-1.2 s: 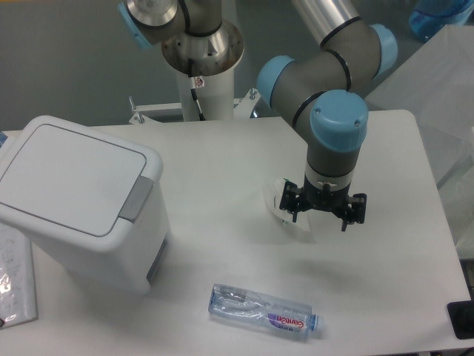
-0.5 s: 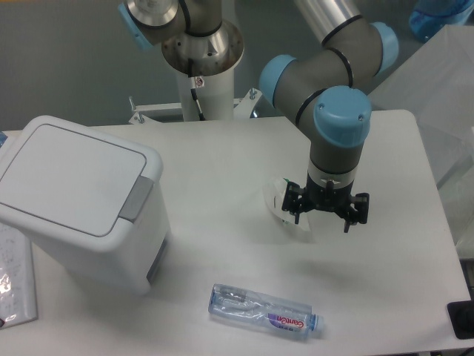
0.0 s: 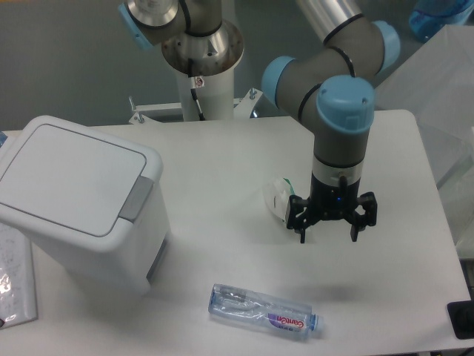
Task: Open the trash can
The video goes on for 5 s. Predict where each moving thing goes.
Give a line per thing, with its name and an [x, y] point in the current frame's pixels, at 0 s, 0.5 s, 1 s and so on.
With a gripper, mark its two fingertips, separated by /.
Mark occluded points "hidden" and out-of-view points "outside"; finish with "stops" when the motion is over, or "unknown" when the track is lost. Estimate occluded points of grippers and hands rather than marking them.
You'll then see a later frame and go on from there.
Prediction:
white trash can lid: [70, 179] [70, 179] [70, 179] [70, 179] [70, 179] [70, 179] [70, 179] [40, 154] [14, 133] [9, 133] [9, 133]
gripper: [353, 235]/[305, 236] [345, 246]/[295, 252] [315, 219]/[256, 218] [216, 186]/[158, 177] [190, 215]/[134, 204] [201, 214]/[145, 206] [202, 214]/[146, 207] [201, 214]/[146, 207] [200, 213]/[146, 206] [234, 204]/[176, 199] [327, 210]/[273, 210]

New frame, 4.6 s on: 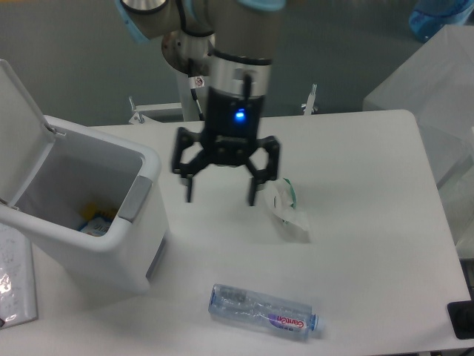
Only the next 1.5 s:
gripper: [252, 201]/[194, 198] [338, 208]/[285, 209] [371, 209]/[321, 204] [378, 198]/[335, 184]

